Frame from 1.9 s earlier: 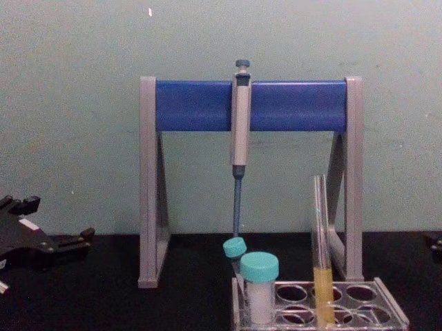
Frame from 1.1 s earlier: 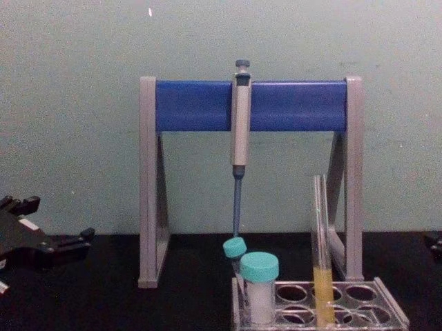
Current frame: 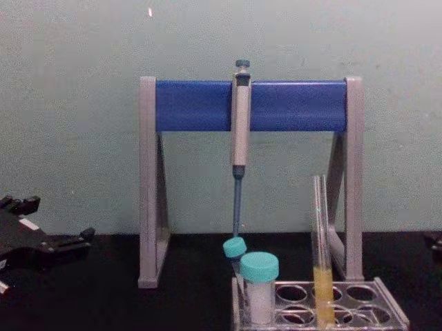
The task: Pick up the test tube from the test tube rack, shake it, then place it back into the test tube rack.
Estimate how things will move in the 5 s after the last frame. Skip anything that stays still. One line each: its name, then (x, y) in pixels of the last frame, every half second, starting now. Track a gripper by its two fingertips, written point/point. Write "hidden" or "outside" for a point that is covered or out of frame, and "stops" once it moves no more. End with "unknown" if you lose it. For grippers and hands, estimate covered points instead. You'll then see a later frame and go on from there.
robot's right gripper: (430, 237)/outside (429, 237)/outside (421, 240)/outside (392, 245)/outside (344, 256)/(389, 232) (307, 243)/(349, 221) (289, 246)/(330, 225) (286, 248)/(327, 226) (290, 244)/(323, 227) (301, 239)/(315, 232) (304, 238)/(314, 233)

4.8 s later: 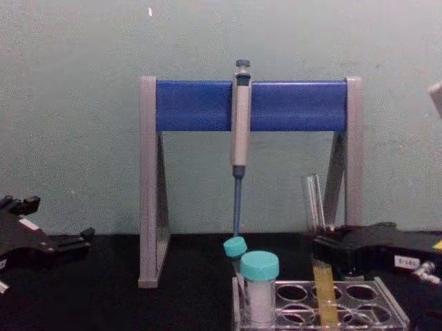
glass test tube with yellow liquid: (320, 255) (326, 246) (332, 237) (339, 201) (347, 158) (354, 153) (364, 178) (352, 172) (334, 157) (365, 166) (338, 195)
robot's right gripper: (304, 238)/(314, 233) (304, 236)/(314, 230) (313, 219)/(323, 213) (318, 191)/(328, 185) (331, 135)/(342, 131) (336, 134)/(348, 129) (356, 155)/(367, 149) (306, 156)/(317, 151) (321, 139)/(333, 134) (349, 147)/(361, 142) (321, 171)/(332, 166)

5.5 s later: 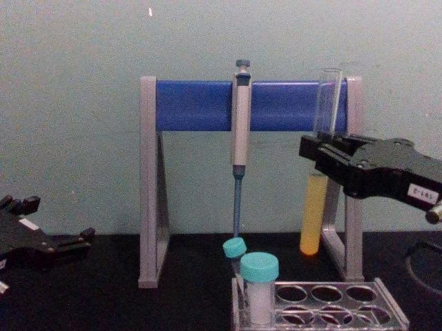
glass test tube with yellow liquid: (320, 162) (341, 161) (359, 164) (356, 184) (341, 184) (335, 165) (347, 166) (346, 167) (343, 176) (340, 191) (337, 202)
robot's right gripper: (306, 142)/(318, 137) (328, 141)/(339, 137) (342, 140)/(354, 135) (352, 167)/(364, 161) (303, 164)/(315, 158) (323, 145)/(334, 141) (334, 145)/(345, 141) (332, 146)/(343, 142) (331, 148)/(342, 144) (325, 168)/(336, 164) (323, 179)/(334, 175)

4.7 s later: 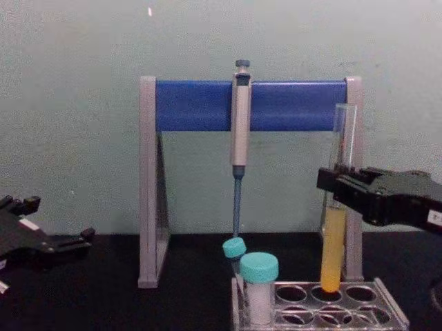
glass test tube with yellow liquid: (338, 198) (336, 204) (331, 217) (332, 234) (333, 247) (332, 255) (329, 258) (328, 258) (322, 257) stops
robot's right gripper: (324, 175)/(335, 171) (322, 182)/(333, 177) (318, 195)/(329, 191) (317, 213)/(329, 208) (320, 225)/(331, 220) (318, 237)/(329, 232) (316, 243)/(327, 238) (316, 243)/(327, 238) (306, 247)/(334, 235) (297, 252)/(343, 231) (334, 258)/(380, 231)

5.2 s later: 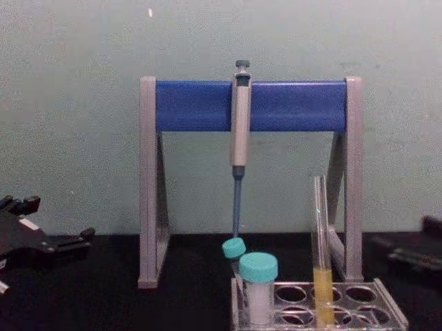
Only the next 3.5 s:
robot's right gripper: (382, 243)/(434, 220) (431, 270)/outside (416, 318)/outside (408, 323)/outside stops

